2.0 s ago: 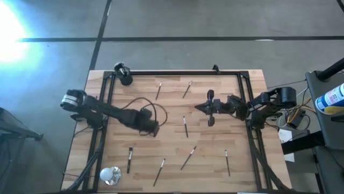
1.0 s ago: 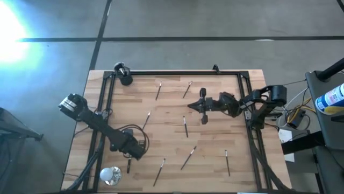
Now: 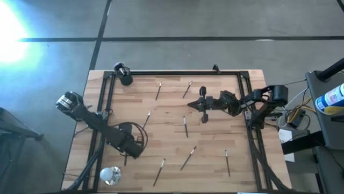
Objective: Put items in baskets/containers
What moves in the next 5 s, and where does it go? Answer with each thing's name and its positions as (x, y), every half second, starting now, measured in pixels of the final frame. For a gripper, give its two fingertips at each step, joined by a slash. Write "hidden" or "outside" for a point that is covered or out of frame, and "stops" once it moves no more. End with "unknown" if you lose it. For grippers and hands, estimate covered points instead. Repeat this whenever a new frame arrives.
thick black makeup brush: (127, 153) (139, 131) (138, 88) (127, 67) (122, 67) (122, 70) stops
robot's left gripper: (129, 141)/(129, 141) (152, 124)/(152, 124) (148, 82)/(148, 82) (127, 60)/(127, 60) (118, 66)/(118, 66) (116, 68)/(118, 68) (117, 69)/(119, 69) (141, 79)/(141, 79) (146, 105)/(147, 106) (150, 111)/(153, 113) (149, 112)/(152, 113)

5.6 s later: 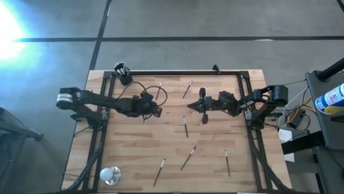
thin black makeup brush: (147, 114) (174, 106) (179, 108) (171, 115) (170, 117) (170, 117) (170, 117) (170, 118) (170, 121) (172, 119) (175, 115)
robot's left gripper: (154, 103)/(154, 103) (177, 100)/(177, 100) (184, 103)/(184, 103) (171, 112)/(171, 112) (160, 117)/(162, 119) (161, 118)/(162, 120) (162, 118)/(163, 120) (166, 118)/(168, 120) (167, 121)/(169, 123) (167, 125)/(168, 125) (173, 120)/(173, 120)
robot's right gripper: (187, 106)/(187, 106) (184, 109)/(184, 109) (182, 112)/(182, 109) (184, 112)/(183, 110) (184, 112)/(184, 112) (181, 114)/(181, 111) (179, 115)/(179, 114) (180, 115)/(180, 115) (179, 118)/(179, 118) (179, 119)/(179, 119) (184, 113)/(183, 110)

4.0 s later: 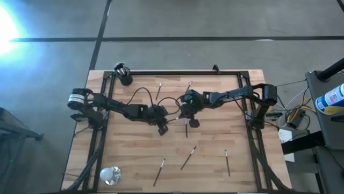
thin black makeup brush: (170, 121) (172, 119) (175, 115) (178, 109) (179, 107) (178, 108) (176, 108) (175, 108) (144, 85) (125, 68) (122, 67)
robot's left gripper: (167, 121)/(169, 123) (167, 125)/(168, 125) (173, 120)/(173, 120) (177, 112)/(177, 112) (177, 112)/(177, 112) (176, 112)/(177, 116) (179, 111)/(179, 115) (174, 108)/(174, 109) (146, 81)/(146, 81) (126, 66)/(126, 66) (124, 64)/(124, 65)
robot's right gripper: (179, 118)/(179, 118) (179, 119)/(179, 119) (184, 113)/(183, 110) (182, 107)/(181, 102) (180, 103)/(180, 103) (175, 108)/(175, 108) (174, 110)/(174, 110) (176, 109)/(175, 106) (181, 108)/(181, 106) (182, 108)/(182, 108) (182, 109)/(182, 109)

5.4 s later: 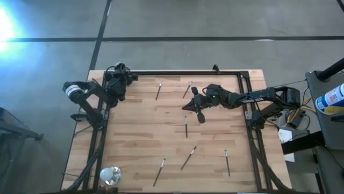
thin black makeup brush: (159, 91) (159, 91) (159, 91) (159, 91) (159, 91) (159, 91) (159, 91) (157, 91) (155, 89) (143, 81) (130, 72)
robot's left gripper: (124, 65)/(124, 65) (124, 66)/(126, 67) (126, 67)/(126, 67) (143, 77)/(143, 77) (160, 97)/(160, 97) (165, 90)/(165, 90) (161, 81)/(163, 82) (160, 82)/(163, 83) (161, 80)/(161, 80) (156, 71)/(156, 71) (131, 68)/(131, 68)
robot's right gripper: (182, 109)/(182, 109) (182, 110)/(182, 110) (182, 111)/(182, 111) (183, 112)/(183, 112) (188, 109)/(188, 109) (190, 102)/(190, 102) stops

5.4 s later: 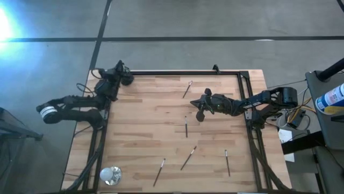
thin black makeup brush: (120, 65) (121, 60) (124, 61) (123, 66) (123, 70) stops
robot's left gripper: (121, 61)/(121, 61) (122, 57)/(122, 57) (126, 57)/(126, 57) (122, 62)/(122, 62) (123, 66)/(123, 66) (122, 67)/(125, 68) (139, 74)/(139, 74) (153, 103)/(153, 104) (164, 128)/(164, 128) (164, 152)/(166, 153) (163, 157)/(166, 159)

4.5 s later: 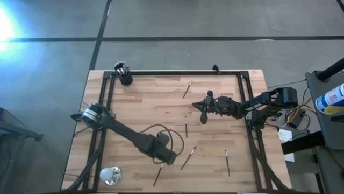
long black makeup brush: (159, 172) (159, 172) (157, 171) (166, 154) (180, 133) (183, 128) (183, 128) (185, 129) stops
robot's left gripper: (164, 152)/(166, 153) (163, 157)/(166, 159) (162, 159)/(163, 159) (171, 144)/(171, 144) (184, 125)/(184, 125) (187, 123)/(187, 123) (187, 122)/(187, 122) (180, 126)/(182, 128) (185, 126)/(186, 129) (187, 126)/(188, 129) (188, 127)/(189, 128)
robot's right gripper: (192, 104)/(192, 104) (191, 108)/(191, 108) (191, 110)/(191, 110) (190, 115)/(190, 115) (191, 126)/(190, 123) (185, 128)/(184, 123) (183, 125)/(183, 125) (186, 125)/(186, 125) (186, 127)/(186, 127) (186, 128)/(186, 128) (186, 130)/(185, 128)

